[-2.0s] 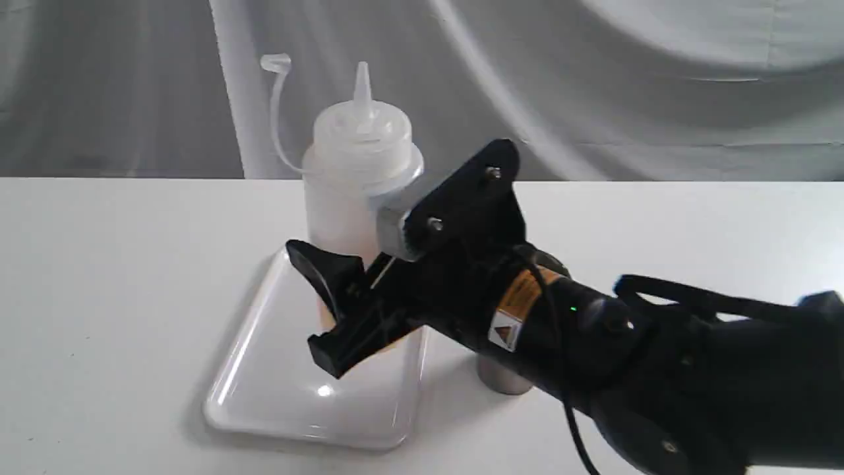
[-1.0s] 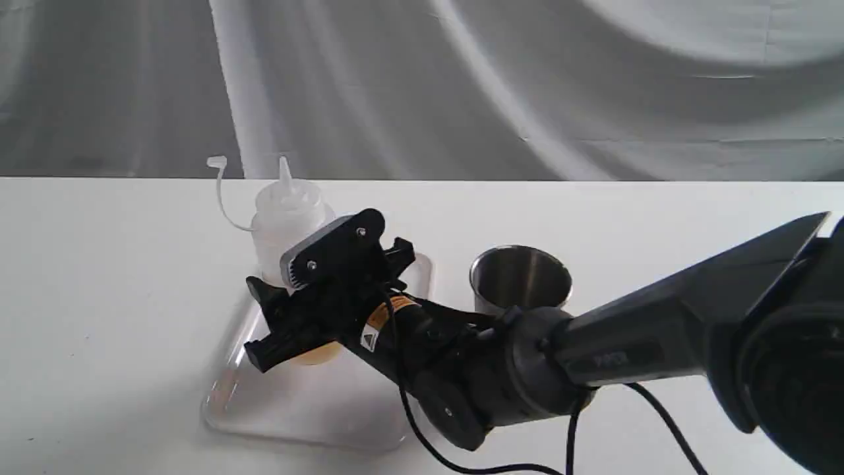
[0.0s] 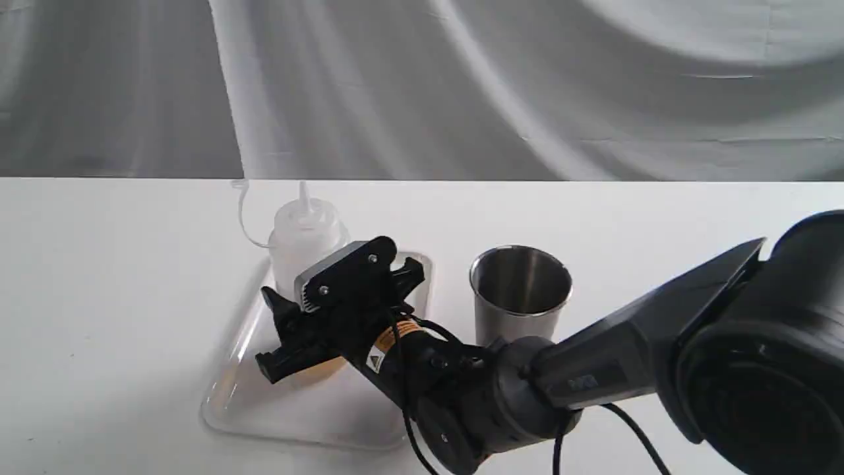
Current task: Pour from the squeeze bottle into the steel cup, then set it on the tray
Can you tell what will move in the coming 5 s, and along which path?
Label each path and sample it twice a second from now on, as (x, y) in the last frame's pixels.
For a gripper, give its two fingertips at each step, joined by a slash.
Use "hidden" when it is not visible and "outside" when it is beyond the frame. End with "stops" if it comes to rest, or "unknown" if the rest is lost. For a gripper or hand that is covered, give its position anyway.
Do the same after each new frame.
robot's right gripper: (270, 291)/(327, 257) (273, 296)/(330, 263) (276, 290)/(335, 262) (274, 293)/(331, 262) (248, 311)/(335, 256) (248, 310)/(335, 255) (246, 304)/(334, 246) (265, 312)/(356, 249) (276, 328)/(369, 252) (315, 338)/(414, 250) (383, 325)/(497, 219)

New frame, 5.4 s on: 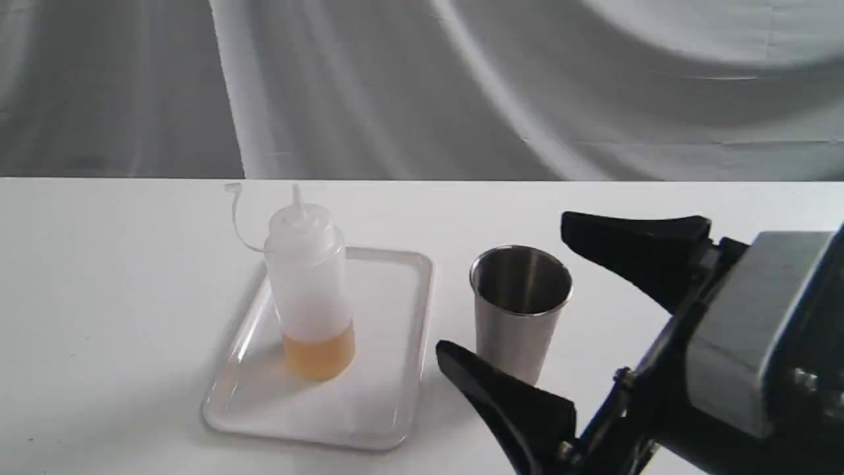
robot's right gripper: (452, 344)/(571, 222) (578, 389)/(699, 240) outside/(800, 368) outside/(792, 434) outside/(791, 436) outside outside outside outside outside outside

